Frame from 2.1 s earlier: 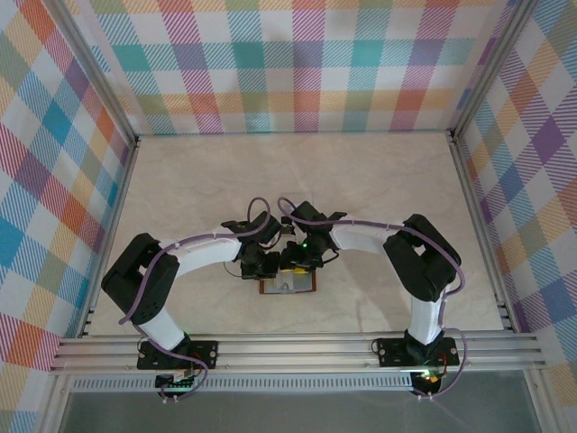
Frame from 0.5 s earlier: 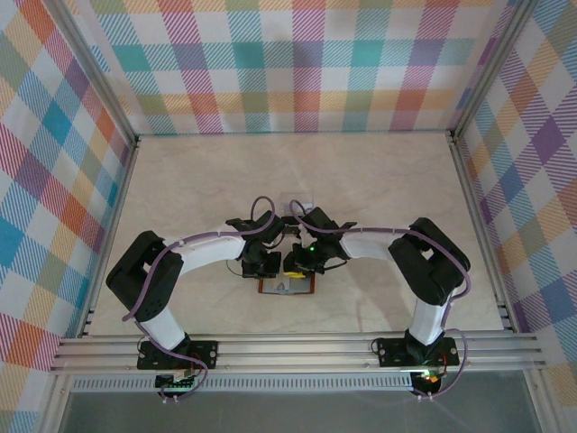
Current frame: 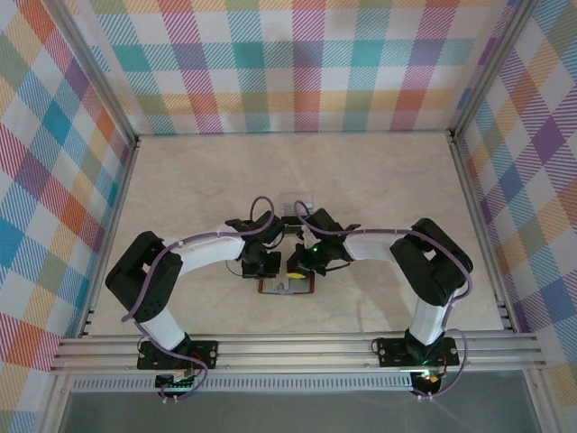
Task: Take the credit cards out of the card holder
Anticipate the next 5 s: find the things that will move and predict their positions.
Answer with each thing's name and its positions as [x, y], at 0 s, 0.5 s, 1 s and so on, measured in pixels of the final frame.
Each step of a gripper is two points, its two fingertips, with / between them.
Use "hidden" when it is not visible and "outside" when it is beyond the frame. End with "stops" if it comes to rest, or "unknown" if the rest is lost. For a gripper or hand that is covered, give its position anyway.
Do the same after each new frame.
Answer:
white card with grey print: [279, 277] [288, 273] [298, 260] [302, 240] [298, 216] [296, 207] stops
robot's left gripper: [270, 276]/[270, 276] [270, 275]/[270, 275] [269, 267]/[269, 267] [255, 265]/[256, 265] [251, 268]/[252, 268] [251, 269]/[251, 269] [250, 269]/[251, 269] [250, 270]/[251, 269] [250, 270]/[251, 270] [251, 270]/[252, 270] [256, 274]/[257, 274]
robot's right gripper: [287, 274]/[288, 274] [298, 269]/[298, 269] [309, 263]/[309, 263] [310, 240]/[311, 240] [307, 215]/[307, 214] [301, 202]/[301, 201] [302, 209]/[302, 208] [300, 205]/[299, 198] [297, 200]/[297, 190] [297, 200]/[297, 190] [296, 197]/[302, 187]

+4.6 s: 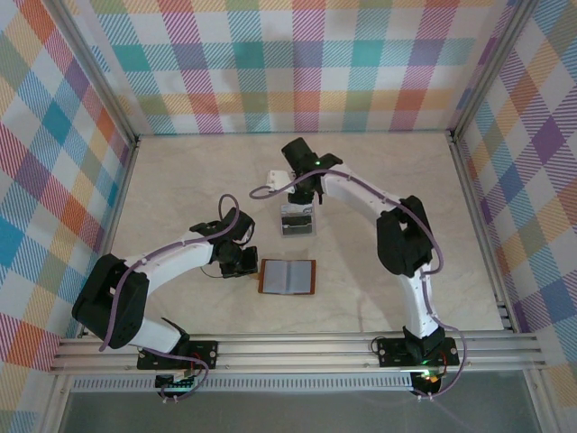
robot's left gripper: [252, 271]/[253, 271] [257, 276]/[258, 276] [262, 280]/[263, 279] [264, 282]/[265, 282] [265, 283]/[265, 283] [265, 283]/[265, 282] [265, 282]/[265, 282] [264, 283]/[265, 282] [263, 281]/[263, 281] [278, 275]/[278, 275] [297, 280]/[297, 280]
robot's right gripper: [296, 197]/[297, 186] [295, 204]/[302, 197] [287, 239]/[292, 239] [274, 267]/[275, 268] [271, 279]/[275, 279] [276, 276]/[284, 276] [283, 275]/[297, 274] [289, 276]/[309, 273] [297, 276]/[316, 272] [301, 277]/[321, 274] [325, 267]/[346, 268]

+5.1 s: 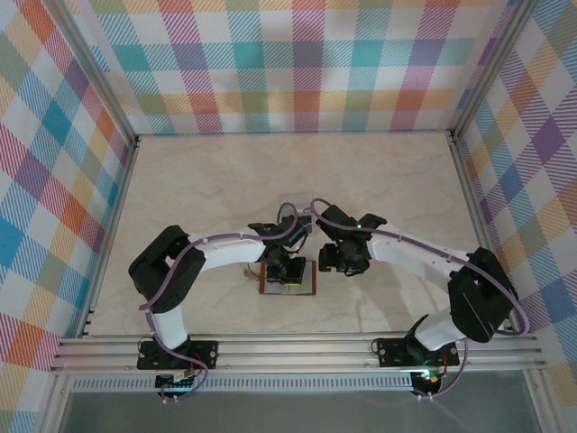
pale pink patterned card: [277, 277] [278, 277] [279, 277] [279, 277] [279, 277] [279, 277] [279, 277] [279, 277] [280, 276] [293, 272] [294, 275]
robot's left gripper: [298, 283]/[298, 283] [296, 278]/[296, 278] [275, 276]/[275, 276] [270, 279]/[270, 279] stops
robot's right gripper: [326, 267]/[347, 268] [309, 269]/[325, 272] [292, 268]/[299, 270] [282, 269]/[287, 270] [281, 270]/[286, 271] [286, 270]/[291, 271] [285, 269]/[291, 270] [283, 272]/[288, 273] [289, 270]/[290, 270] [301, 265]/[302, 265] [298, 266]/[301, 266]

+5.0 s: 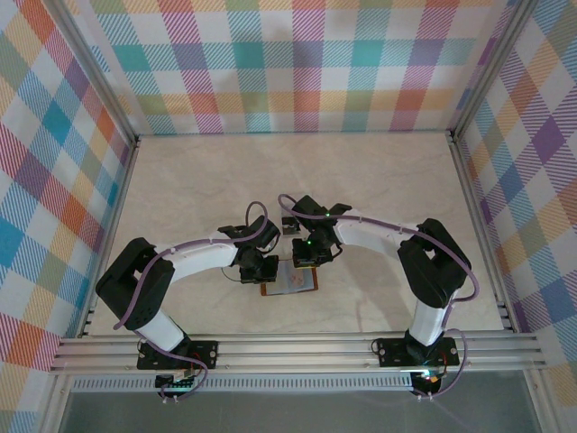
pale pink patterned card: [294, 275] [293, 275] [293, 267] [295, 248] [298, 230] [296, 211] [295, 202] [295, 200] stops
robot's left gripper: [270, 280]/[270, 280] [270, 280]/[270, 280] [268, 277]/[268, 277] [260, 268]/[260, 268] [252, 270]/[253, 270] stops
robot's right gripper: [298, 267]/[301, 266] [294, 271]/[297, 271] [299, 267]/[300, 267] [303, 243]/[304, 242] [307, 234]/[308, 234] [303, 203]/[303, 203] [298, 194]/[298, 193] [299, 200]/[299, 196] [298, 191]/[297, 185] [297, 181]/[296, 173] [291, 182]/[291, 172]

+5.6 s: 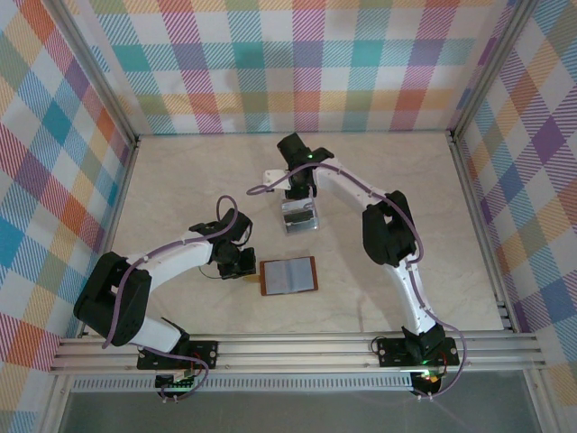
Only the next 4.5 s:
robot's left gripper: [249, 273]/[251, 272] [252, 273]/[254, 273] [259, 275]/[260, 274] stops
robot's right gripper: [293, 193]/[292, 184] [293, 189]/[297, 178] [295, 215]/[299, 214] [288, 254]/[291, 255] [274, 272]/[275, 272] [271, 279]/[272, 279] [275, 278]/[282, 278] [279, 278]/[293, 276] [285, 276]/[302, 274] [295, 272]/[312, 270]

